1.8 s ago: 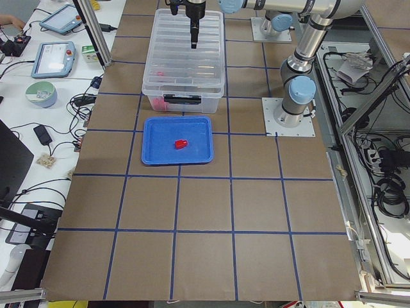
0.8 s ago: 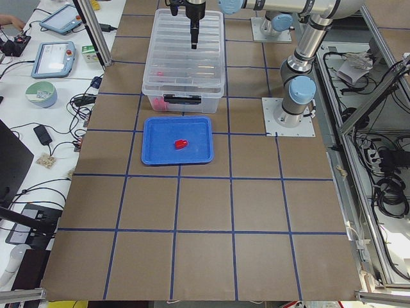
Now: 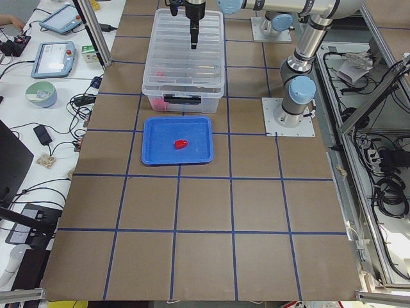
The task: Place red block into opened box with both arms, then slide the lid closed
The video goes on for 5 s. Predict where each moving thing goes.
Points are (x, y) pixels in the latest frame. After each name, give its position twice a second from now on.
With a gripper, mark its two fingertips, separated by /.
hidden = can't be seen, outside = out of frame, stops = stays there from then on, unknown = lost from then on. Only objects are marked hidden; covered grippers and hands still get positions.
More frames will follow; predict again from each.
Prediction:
translucent ribbed box lid: (185, 49) (186, 46) (186, 41) (187, 32) (188, 23) (188, 18) stops
robot's left gripper: (194, 50)/(194, 37) (194, 49)/(194, 37) (194, 49)/(194, 37) (193, 49)/(193, 37) (186, 65)/(186, 52) (184, 97)/(182, 81) (181, 116)/(178, 99) (178, 139)/(176, 122) (183, 149)/(181, 133) (184, 150)/(182, 135) (183, 147)/(182, 141)
robot's right gripper: (193, 7)/outside (192, 15)/(193, 6) (191, 12)/(192, 3) (191, 7)/outside (191, 1)/outside outside outside outside outside outside outside

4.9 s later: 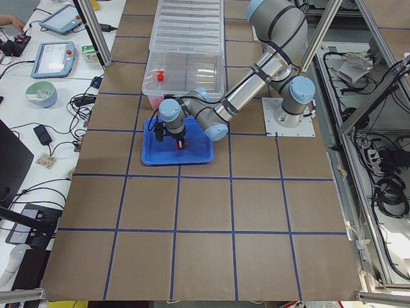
red block: (181, 144) (174, 133) (174, 115) (179, 92) (184, 74) (189, 82) (193, 89) hidden hidden hidden hidden
robot's left gripper: (183, 148)/(182, 138) (177, 141)/(176, 135) (169, 106)/(169, 100) (179, 78)/(180, 72) (184, 77)/(185, 72) (189, 88)/(190, 83) (194, 93)/(195, 88) (189, 89)/(190, 78) (184, 64)/(186, 51) (188, 55)/(191, 42) (188, 55)/(191, 43)

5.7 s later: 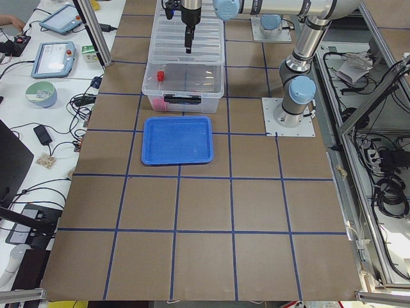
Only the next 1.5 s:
translucent ribbed box lid: (188, 27) (187, 37) (186, 44) (185, 46)
robot's right gripper: outside (187, 4)/outside (186, 9)/(188, 1) (182, 4)/outside

